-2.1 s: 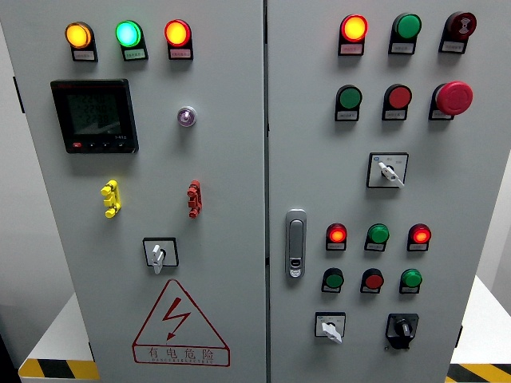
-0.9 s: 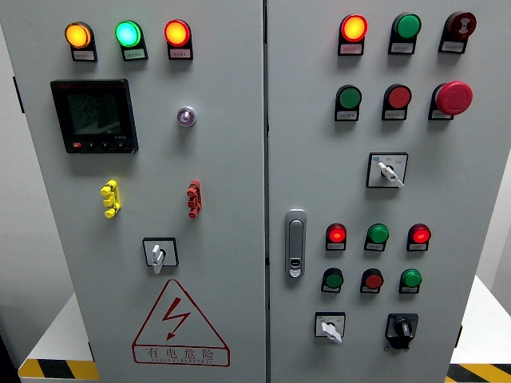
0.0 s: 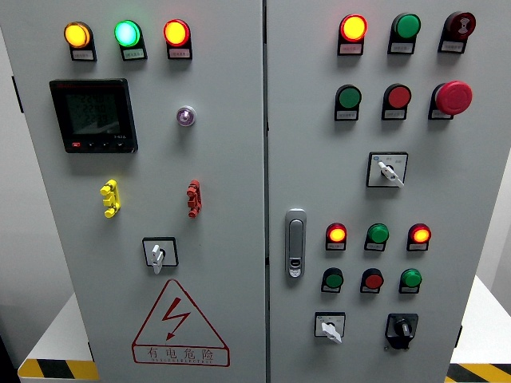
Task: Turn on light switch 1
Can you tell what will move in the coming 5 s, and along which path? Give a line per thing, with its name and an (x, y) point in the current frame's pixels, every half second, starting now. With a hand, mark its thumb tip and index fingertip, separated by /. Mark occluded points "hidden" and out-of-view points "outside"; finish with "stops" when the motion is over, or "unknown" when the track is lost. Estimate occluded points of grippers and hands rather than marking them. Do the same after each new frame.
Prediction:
grey robot hand: outside outside (135, 371)/(135, 349) (141, 324)/(139, 307) (143, 301)/(139, 292) (148, 283)/(145, 281) (152, 268)/(149, 271) (154, 259)/(150, 265) (157, 255)/(151, 263) (161, 256)/(153, 263) (166, 254)/(154, 262)

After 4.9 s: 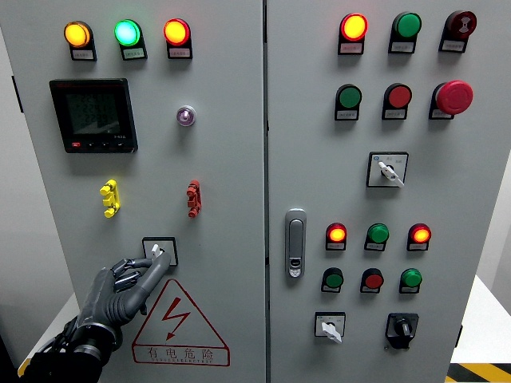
grey robot hand: (166, 255)/(154, 263) (164, 252)/(153, 261) (166, 251)/(153, 262) (166, 249)/(153, 262) (166, 250)/(153, 262) (165, 248)/(153, 263) (164, 247)/(153, 261) (164, 247)/(154, 261) (161, 247)/(153, 260) stops

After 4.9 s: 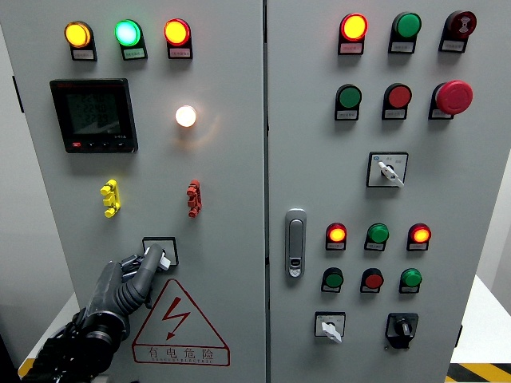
grey robot hand: (157, 247)/(148, 259) (168, 246)/(150, 260) (171, 246)/(150, 261) (169, 250)/(151, 265) (169, 260)/(153, 272) (164, 279)/(151, 288) (143, 327)/(133, 332) outside outside outside outside

